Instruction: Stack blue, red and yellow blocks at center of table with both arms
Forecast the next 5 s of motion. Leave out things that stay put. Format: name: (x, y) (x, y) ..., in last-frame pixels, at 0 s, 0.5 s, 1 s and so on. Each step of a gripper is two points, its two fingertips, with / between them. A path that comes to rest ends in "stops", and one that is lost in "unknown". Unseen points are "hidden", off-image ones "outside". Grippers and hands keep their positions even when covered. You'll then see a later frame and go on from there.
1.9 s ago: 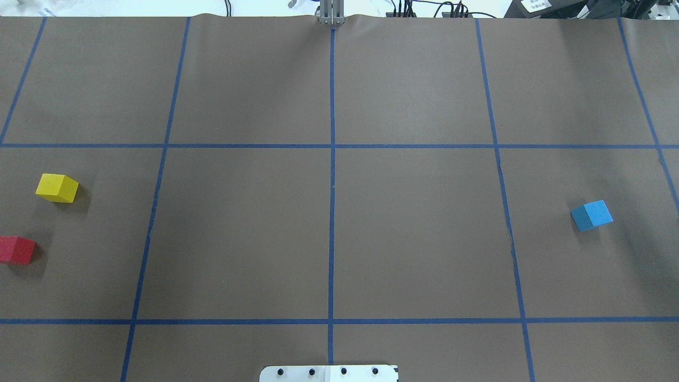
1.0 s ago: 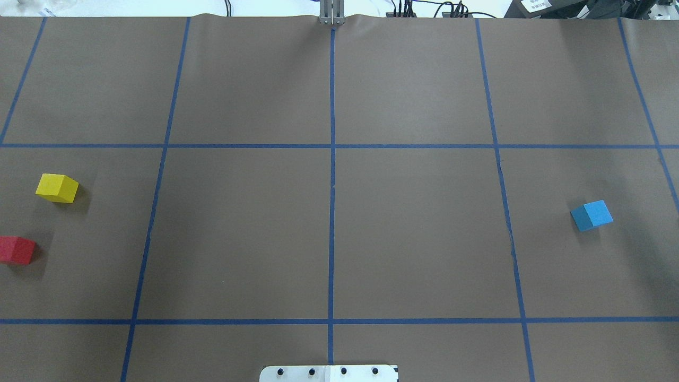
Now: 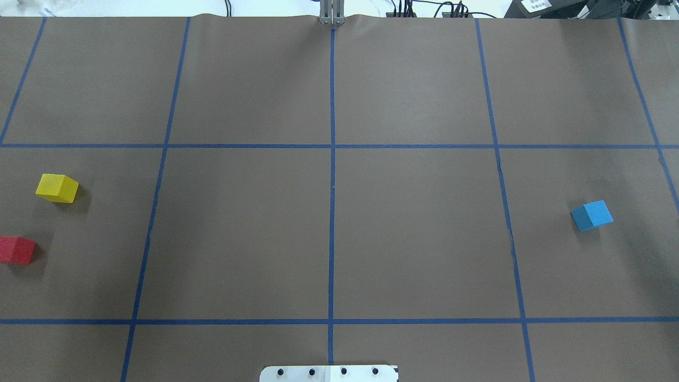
blue block: (592, 215) (592, 215) (592, 215) (590, 215) (583, 212) (548, 200) (446, 181) (380, 181) (333, 186) (332, 193) (332, 195)
robot's right gripper: outside (645, 171)/outside (597, 202)/(634, 199) (580, 219)/(615, 214) (578, 220)/(606, 215) (546, 200)/(565, 197) (424, 179)/(445, 181) (336, 175)/(358, 180) (323, 187)/(344, 191) (322, 193)/(343, 196) (323, 195)/(345, 197)

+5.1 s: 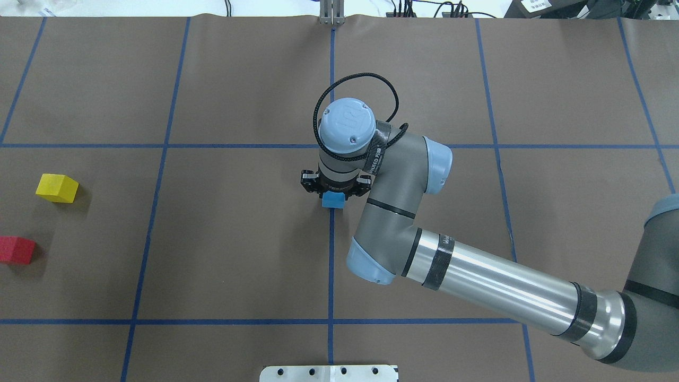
red block: (16, 250) (16, 250) (16, 250) (16, 250) (16, 250) (20, 247) (23, 244) (92, 185) (204, 149) (288, 143) (314, 158)
robot's left gripper: outside outside outside outside/(6, 224) outside/(21, 240) outside/(32, 252) (21, 242)/(42, 244) (85, 179)/(108, 181) (195, 146)/(221, 151) (284, 140)/(308, 146) (307, 156)/(330, 161)
robot's right gripper: (324, 195)/(345, 197) (316, 193)/(350, 196) (318, 177)/(357, 181) (362, 174)/(401, 180) (376, 179)/(415, 185) (380, 181)/(419, 187) (394, 178)/(433, 184) (420, 172)/(459, 176) (451, 163)/(490, 166) (502, 155)/(542, 155) (563, 149)/(603, 147)

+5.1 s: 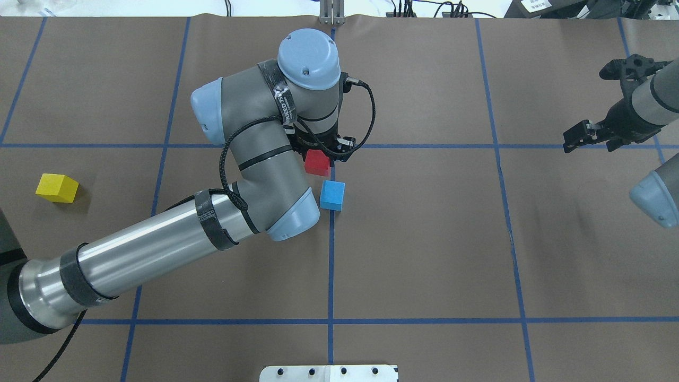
red block: (318, 160) (327, 176) (330, 186) stops
robot's left gripper: (310, 159)/(333, 164) (319, 176)/(342, 179) (322, 187)/(345, 189) (321, 185)/(345, 187) (321, 185)/(345, 187) (322, 186)/(346, 189) (322, 186)/(346, 189) (323, 187)/(346, 190) (316, 184)/(356, 189) (288, 175)/(332, 179) (155, 181)/(199, 190)

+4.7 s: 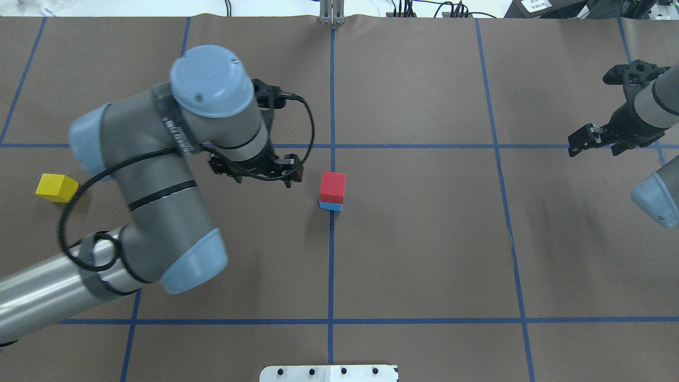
yellow block: (57, 188) (57, 188) (57, 188) (57, 188) (58, 188) (67, 187) (169, 179) (272, 171) (323, 165) (331, 165) (332, 171)
robot's left gripper: (246, 179)/(291, 184) (108, 181)/(152, 190) (31, 188)/(67, 197) (31, 188)/(67, 194) (40, 183)/(76, 188) (61, 183)/(82, 185) (142, 154)/(165, 151) (265, 168)/(292, 168) (320, 158)/(347, 159) (321, 161)/(347, 163) (322, 167)/(348, 169)
robot's right gripper: (571, 153)/(612, 152) (571, 153)/(612, 151) (571, 152)/(611, 151) (570, 152)/(610, 150) (570, 152)/(610, 150) (570, 151)/(610, 150) (575, 152)/(615, 150) (622, 153)/(662, 150) (645, 153)/outside stops

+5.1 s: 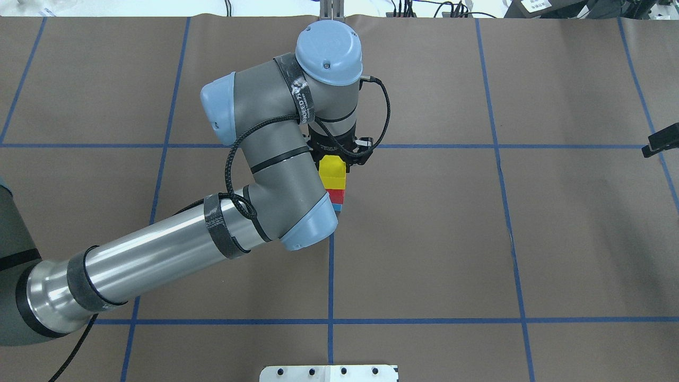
robot's left gripper: (322, 168)/(348, 169) (325, 170)/(351, 171) (323, 170)/(348, 172) (320, 171)/(346, 173) (321, 171)/(347, 173) (323, 171)/(348, 172) (322, 170)/(347, 172) (314, 165)/(356, 168) (282, 161)/(328, 166) (107, 148)/(153, 160) outside
robot's right gripper: (646, 153)/outside (646, 153)/outside (646, 153)/outside (647, 154)/outside (647, 154)/outside (647, 154)/outside (647, 155)/outside (647, 155)/outside (647, 151)/outside (665, 123)/outside outside

